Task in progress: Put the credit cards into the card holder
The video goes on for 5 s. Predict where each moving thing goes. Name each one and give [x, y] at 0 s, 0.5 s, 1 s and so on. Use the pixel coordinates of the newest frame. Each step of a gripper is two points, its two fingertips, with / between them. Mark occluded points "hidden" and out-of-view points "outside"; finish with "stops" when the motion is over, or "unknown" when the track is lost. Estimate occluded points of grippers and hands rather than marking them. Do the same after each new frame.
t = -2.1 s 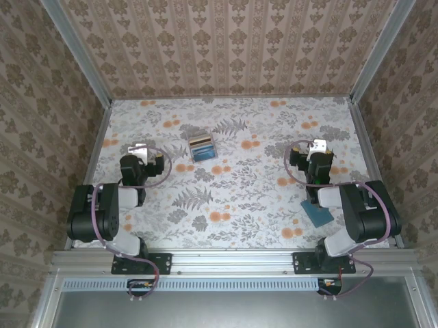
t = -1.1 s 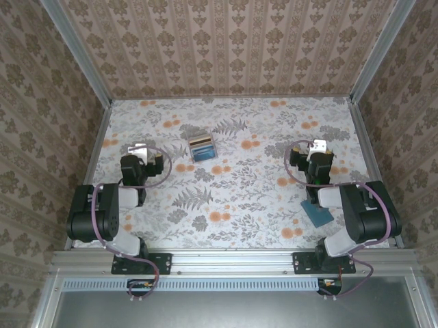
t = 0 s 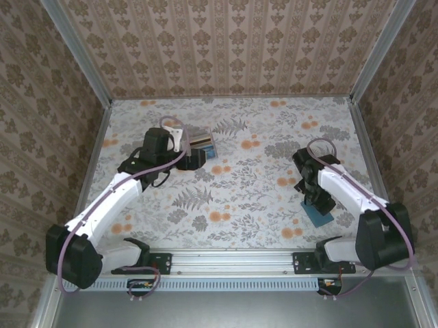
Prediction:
teal card holder wallet: [317, 211] [317, 211] [318, 211] [292, 195] [222, 173] [233, 171] [232, 173] [230, 169] [231, 165] [233, 163] [236, 167]
robot's left gripper: [182, 150]/[204, 151] [180, 152]/[202, 153] [179, 149]/[202, 150] [170, 149]/[191, 143] [173, 154]/[189, 145] [204, 167]/[220, 175] [226, 167]/[238, 185] [230, 166]/[234, 171] [229, 161]/[230, 161] [233, 162]/[233, 162] [237, 166]/[237, 166]
robot's right gripper: [305, 192]/[321, 208] [296, 196]/[309, 206] [309, 206]/[311, 208] [283, 186]/[284, 187] [223, 176]/[224, 176] [236, 166]/[236, 166] [237, 170]/[237, 170] [237, 164]/[237, 165] [250, 158]/[257, 162] [235, 159]/[243, 162] [236, 164]/[243, 171]

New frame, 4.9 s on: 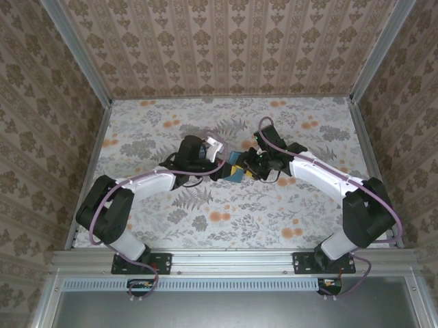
robot's right gripper: [236, 165]/[243, 171] [236, 164]/[242, 172] [238, 163]/[242, 170] [239, 162]/[241, 167] [244, 162]/[244, 162] [260, 164]/[262, 169] [250, 167]/[259, 173] [254, 175]/[256, 176] [256, 166]/[264, 169] [253, 171]/[259, 172] [256, 172]/[256, 172]

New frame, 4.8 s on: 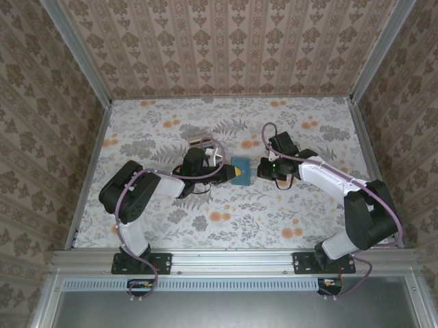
teal card holder wallet: [240, 171] [243, 178] [244, 184] [242, 180] [240, 176] [241, 176] [246, 182] [251, 189] [254, 194] [264, 196] [263, 196]
robot's left gripper: [241, 171]/[241, 171] [238, 176]/[244, 174] [236, 178]/[243, 175] [234, 179]/[245, 179] [232, 176]/[239, 177] [228, 174]/[237, 176] [224, 170]/[233, 171] [228, 173]/[236, 174] [231, 181]/[241, 185] [227, 181]/[238, 186] [241, 183]/[251, 185]
robot's right gripper: [258, 172]/[258, 172] [258, 175]/[258, 175] [254, 181]/[255, 181] [250, 174]/[250, 174] [249, 173]/[250, 173] [252, 172]/[252, 172] [255, 173]/[256, 173] [259, 176]/[259, 176] [275, 191]/[275, 191] [292, 198]/[292, 198] [288, 193]/[288, 193]

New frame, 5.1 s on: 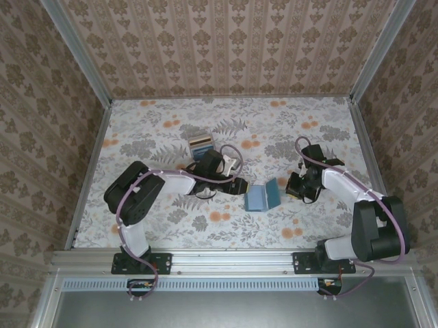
teal card holder wallet: [263, 196] [266, 196] [267, 195] [266, 195] [263, 194] [258, 194] [253, 194] stops
robot's left gripper: [243, 185]/[251, 187] [244, 189]/[251, 190] [250, 189]/[253, 189] [251, 192]/[253, 192] [247, 186]/[247, 186] [239, 185]/[239, 185] [235, 189]/[235, 189] [236, 189]/[236, 189] [233, 189]/[235, 189] [221, 185]/[227, 183] [226, 185]/[233, 182]
robot's right gripper: [288, 192]/[288, 192] [292, 193]/[292, 194] [292, 194]/[293, 194] [292, 192]/[293, 192] [289, 188]/[300, 191] [253, 186]/[267, 187] [255, 187]/[268, 189] [254, 190]/[264, 192] [248, 187]/[256, 190] [236, 191]/[243, 194] [239, 195]/[243, 196]

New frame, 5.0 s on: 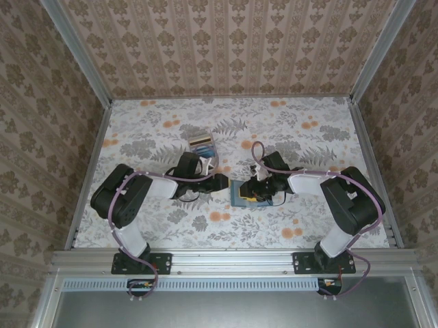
teal card holder wallet: [251, 193] [252, 194] [253, 192] [258, 191] [260, 191] stops
robot's left gripper: [226, 185]/[233, 182] [231, 184]/[237, 182] [229, 185]/[237, 184] [229, 185]/[236, 184] [240, 187]/[244, 187] [246, 191]/[246, 191] stops
robot's right gripper: [238, 195]/[243, 196] [241, 196]/[245, 197] [244, 194]/[246, 195] [250, 190]/[254, 192] [252, 190]/[263, 192] [247, 194]/[260, 196] [246, 196]/[258, 196] stops

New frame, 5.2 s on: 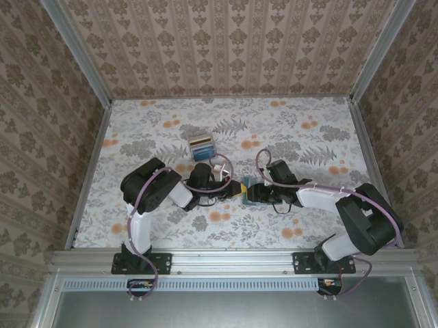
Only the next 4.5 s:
teal card holder wallet: [262, 191] [260, 193] [258, 194] [256, 195] stops
robot's left gripper: [248, 189]/[248, 189] [245, 191]/[247, 190] [245, 191]/[248, 189] [247, 191]/[249, 189] [246, 192]/[247, 191] [247, 192]/[248, 191] [246, 192]/[248, 191] [238, 190]/[241, 188] [226, 188]/[231, 186] [186, 155]/[207, 153]
robot's right gripper: [247, 195]/[256, 195] [246, 196]/[254, 197] [247, 198]/[254, 198] [246, 198]/[250, 198] [247, 198]/[252, 199] [253, 199]/[258, 199] [267, 186]/[276, 187] [254, 196]/[259, 197] [255, 200]/[264, 200] [257, 178]/[281, 177]

